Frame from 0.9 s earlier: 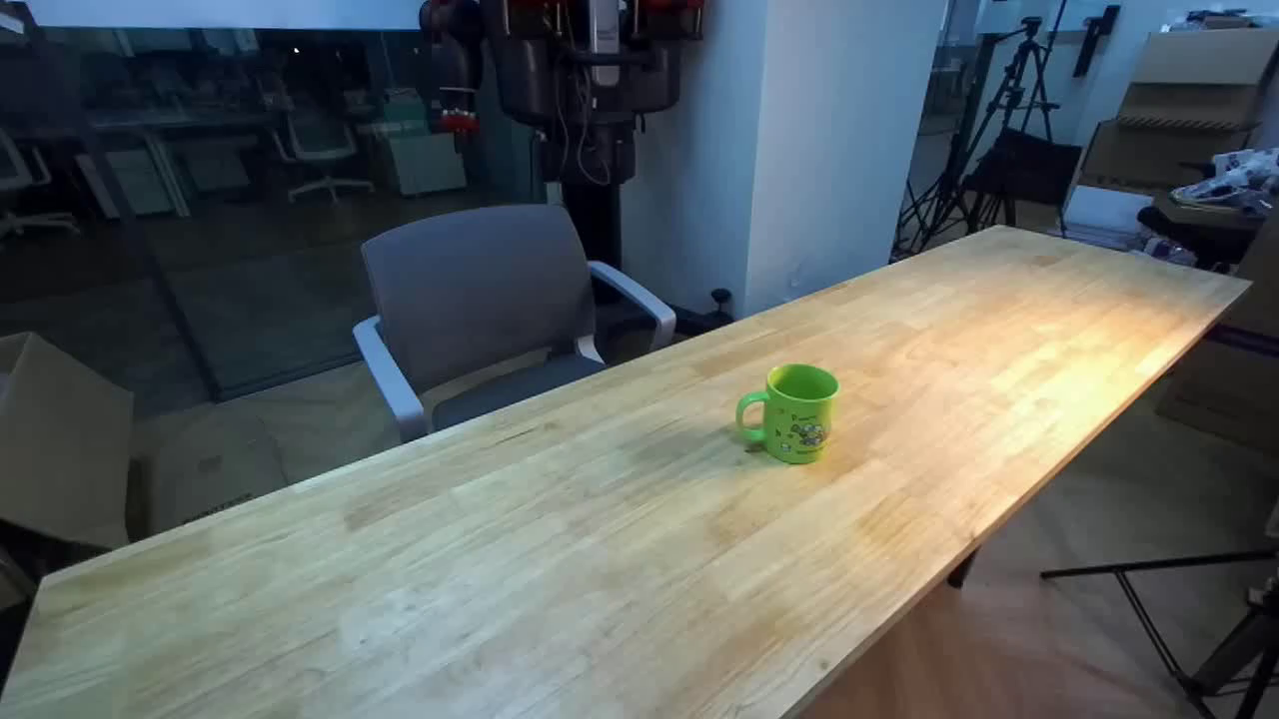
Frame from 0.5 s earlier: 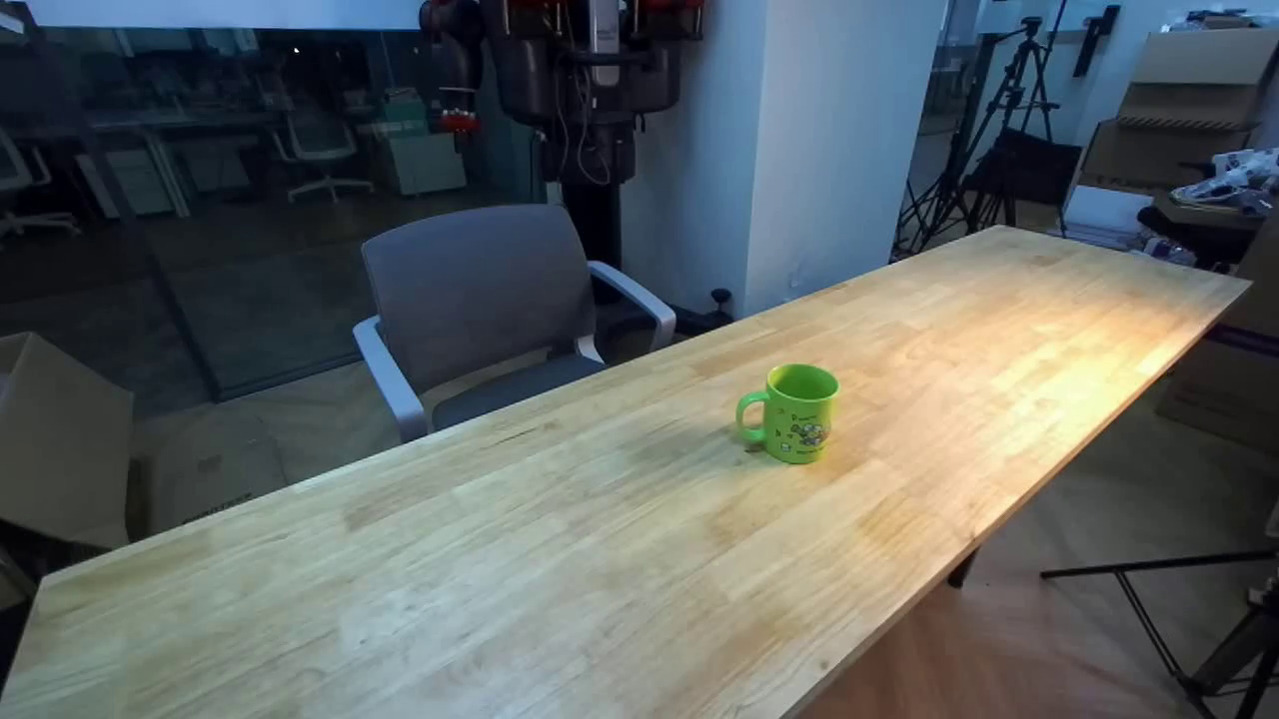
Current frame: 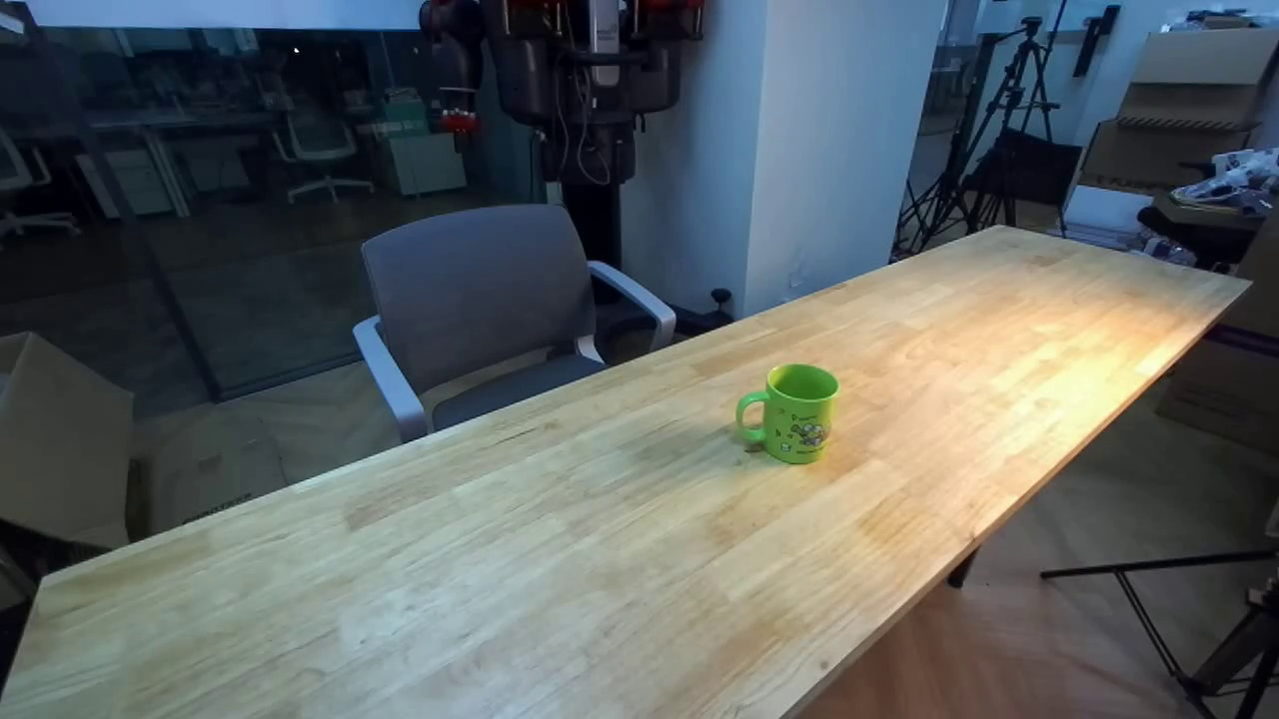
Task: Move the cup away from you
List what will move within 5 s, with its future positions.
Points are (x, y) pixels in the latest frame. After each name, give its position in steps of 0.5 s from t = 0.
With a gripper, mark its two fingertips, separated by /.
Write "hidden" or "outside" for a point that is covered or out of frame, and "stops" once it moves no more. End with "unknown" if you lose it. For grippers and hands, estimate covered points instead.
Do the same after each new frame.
gripper: outside (1204, 80)/(1107, 87) (1081, 119)/(997, 132) (1059, 125)/(983, 141) (954, 194)/(905, 222) (929, 211)/(884, 241) (896, 239)/(855, 272) (811, 273)/(779, 306) (812, 301)/(780, 334) (830, 356)/(801, 393) (812, 363)/(792, 405)

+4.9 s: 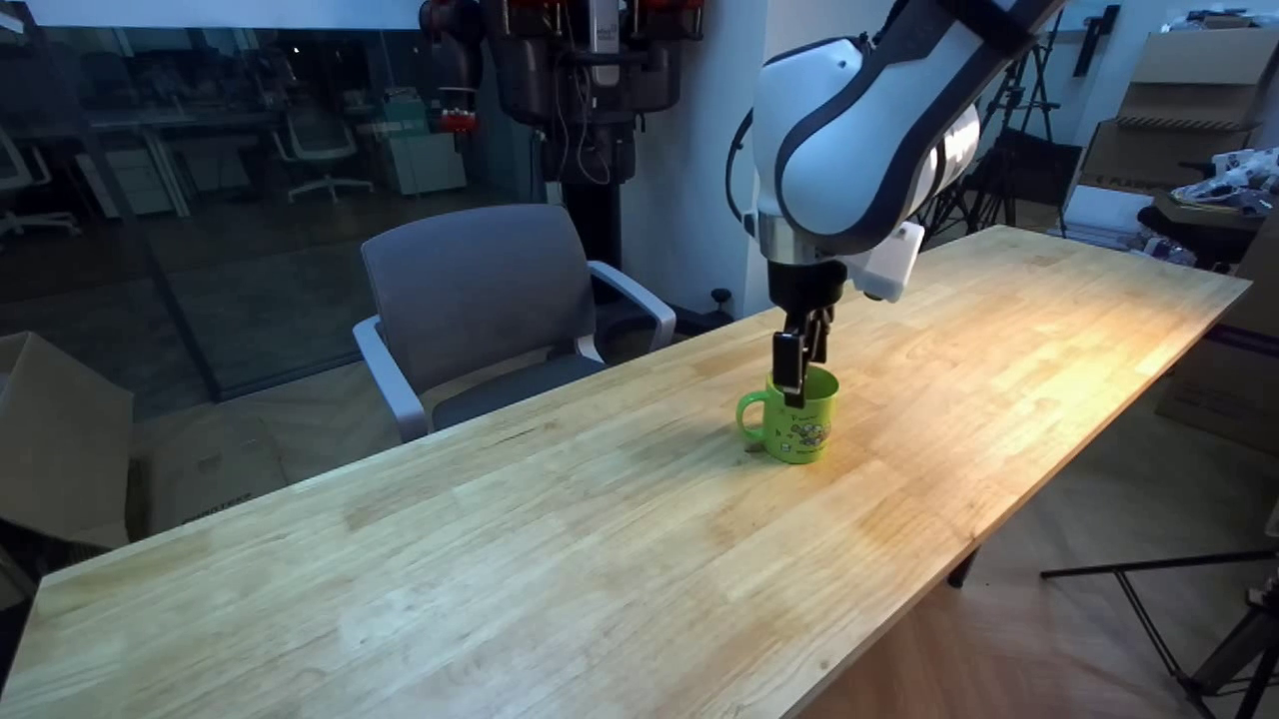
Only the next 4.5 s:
green mug with cartoon print: (793, 413) (793, 413) (793, 413) (793, 413) (786, 409) (754, 381) (703, 363) (693, 383) (690, 394) (679, 388)
gripper: (816, 362)/(795, 404) (793, 370)/(773, 412) (788, 387)/(766, 425) (788, 412)/(778, 430) (783, 419)/(781, 423) (752, 391)/(749, 395) (695, 364)/(692, 368) (686, 390)/(683, 394) (689, 407)/(687, 411) (672, 397)/(669, 401)

